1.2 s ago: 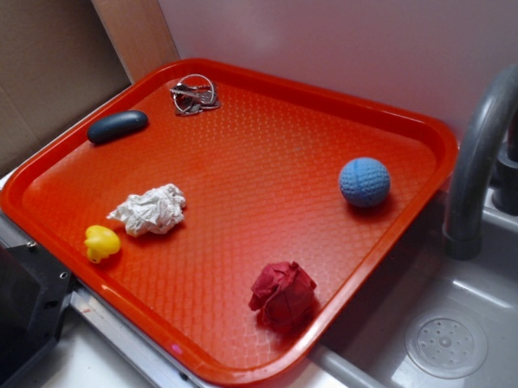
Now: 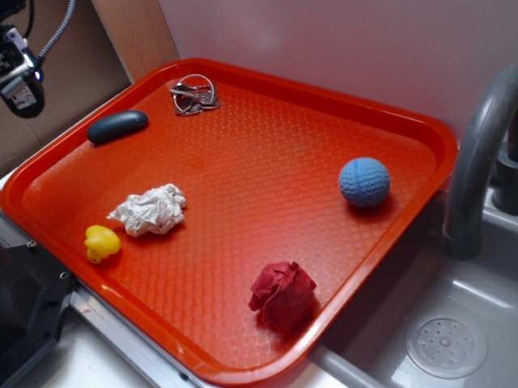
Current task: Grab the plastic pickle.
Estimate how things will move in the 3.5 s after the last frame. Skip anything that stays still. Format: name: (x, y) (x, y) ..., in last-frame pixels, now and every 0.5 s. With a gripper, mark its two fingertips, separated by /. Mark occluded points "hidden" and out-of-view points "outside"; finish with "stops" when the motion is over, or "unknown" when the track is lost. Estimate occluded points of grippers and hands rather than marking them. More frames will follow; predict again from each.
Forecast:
dark green plastic pickle: (117, 127) (117, 127) (117, 127) (117, 127) (117, 127) (119, 126) (116, 129) (105, 151)
robot's right gripper: (46, 77)/(51, 97) (47, 76)/(52, 96) (103, 82)/(107, 116) (110, 92)/(114, 119) (106, 101)/(112, 128) (122, 104)/(129, 130) (139, 117)/(145, 137) (142, 133)/(144, 152)

